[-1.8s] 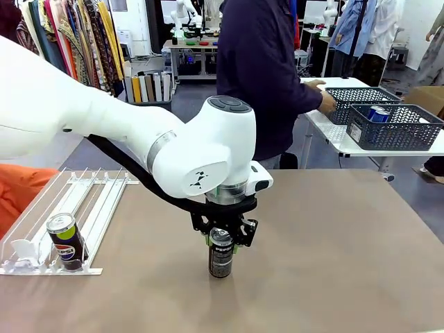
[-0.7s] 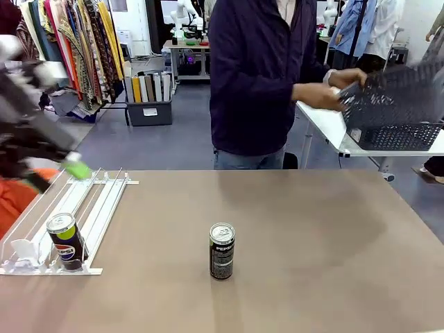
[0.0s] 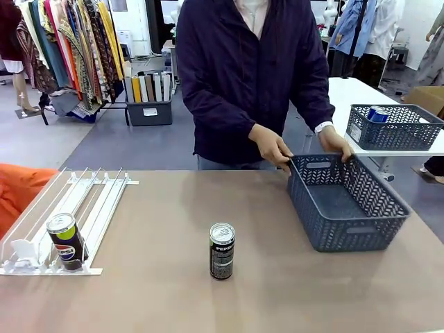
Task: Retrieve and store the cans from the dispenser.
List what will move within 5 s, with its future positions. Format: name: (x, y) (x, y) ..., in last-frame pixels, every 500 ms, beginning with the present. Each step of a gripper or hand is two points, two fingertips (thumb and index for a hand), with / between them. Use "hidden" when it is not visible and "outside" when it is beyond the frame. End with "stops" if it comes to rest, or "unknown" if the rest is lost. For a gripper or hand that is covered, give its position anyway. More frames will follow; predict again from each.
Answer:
black Pepsi can: (222, 251) (222, 251) (222, 251) (222, 251) (222, 251) (221, 250) (287, 174) (332, 179) (337, 180) stops
hand on the left: (292, 155)/(290, 169) (235, 155)/(236, 163) (188, 171)/(185, 178) (192, 170)/(189, 178) (230, 163)/(232, 173) (232, 221)/(231, 237) (275, 158)/(293, 146) (331, 160)/(350, 161) (303, 161)/(319, 165) (229, 167)/(232, 175) (191, 170)/(188, 179)
hand on the right: (340, 151)/(345, 161) (301, 155)/(312, 158) (277, 169)/(282, 177) (275, 169)/(280, 177) (278, 168)/(283, 174) (280, 167)/(285, 169) outside outside outside (273, 169)/(278, 176) (272, 169)/(277, 177)
robot's left gripper: outside outside outside (40, 186)/(11, 197) (53, 209)/(13, 203) (57, 207)/(19, 204) (83, 225)/(44, 223) (81, 231)/(43, 231) (82, 230)/(44, 230) (78, 236)/(53, 235) (78, 235)/(53, 234)

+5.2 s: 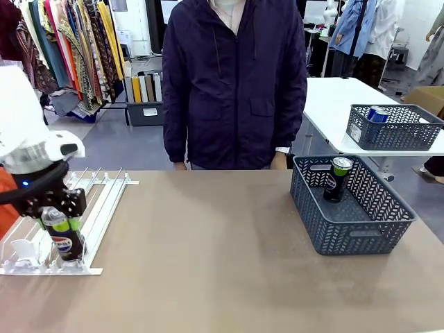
black Pepsi can: (63, 234) (30, 182) (28, 187) (113, 198) (198, 208) (207, 219) (215, 230) (218, 233) (218, 233) (218, 233) (233, 225)
hand on the left: (185, 171)/(182, 179) (189, 173)/(186, 181) (196, 173)/(193, 181) outside outside outside outside outside outside (238, 188)/(235, 200) (243, 198)/(243, 212)
hand on the right: (271, 169)/(277, 177) (275, 170)/(280, 178) (278, 168)/(283, 176) (289, 168)/(293, 175) (300, 168)/(304, 175) outside outside outside outside (299, 164)/(302, 171) (298, 160)/(300, 168)
robot's left gripper: (75, 227)/(49, 227) (32, 173)/(2, 172) (27, 176)/outside (76, 175)/(49, 173) (211, 208)/(189, 199) (229, 235)/(210, 223) (228, 233)/(209, 222) (236, 223)/(206, 208) (175, 171)/(141, 168) (33, 146)/(30, 174) outside/(5, 195)

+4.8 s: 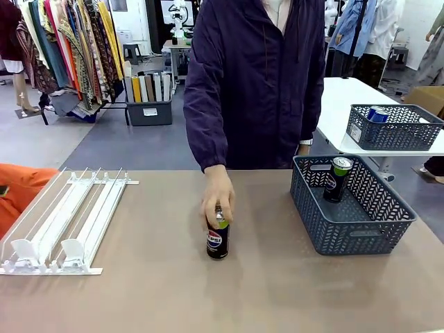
black Pepsi can: (338, 180) (338, 180) (338, 180) (338, 180) (338, 180) (337, 179) (336, 178) (335, 177) (338, 151) (348, 87) (344, 98)
black Pepsi can: (218, 232) (255, 213) (293, 193) (316, 182) (316, 182) (315, 181) (315, 181) (314, 180) (325, 155) (354, 92) (352, 102)
dark gray plastic basket: (351, 205) (351, 205) (351, 205) (351, 205) (351, 205) (351, 204) (351, 203) (350, 201) (362, 168) (393, 87) (376, 98)
hand on the left: (232, 207)/(230, 223) (258, 184)/(261, 196) (284, 162)/(291, 169) (286, 152)/(293, 157) (251, 163)/(251, 170) (239, 167)/(236, 178) (261, 165)/(262, 180) (283, 162)/(287, 183) (316, 138)/(323, 158) (362, 84)/(374, 92) (358, 92)/(368, 98)
hand on the right: (298, 160)/(300, 168) outside outside outside outside outside outside outside (349, 132)/(366, 132) (349, 69)/(368, 63) outside

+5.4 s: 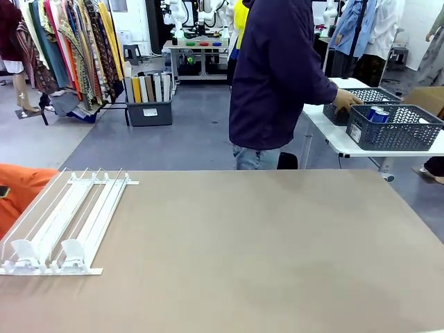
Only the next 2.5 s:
hand on the left: (354, 98)/(363, 103) (309, 126)/(311, 133) (233, 165)/(230, 174) (178, 171)/(175, 179) (179, 173)/(176, 181) (184, 174)/(180, 182)
hand on the right: outside outside (272, 161)/(274, 168) (260, 169)/(265, 176) (266, 172)/(271, 179) (266, 171)/(271, 178)

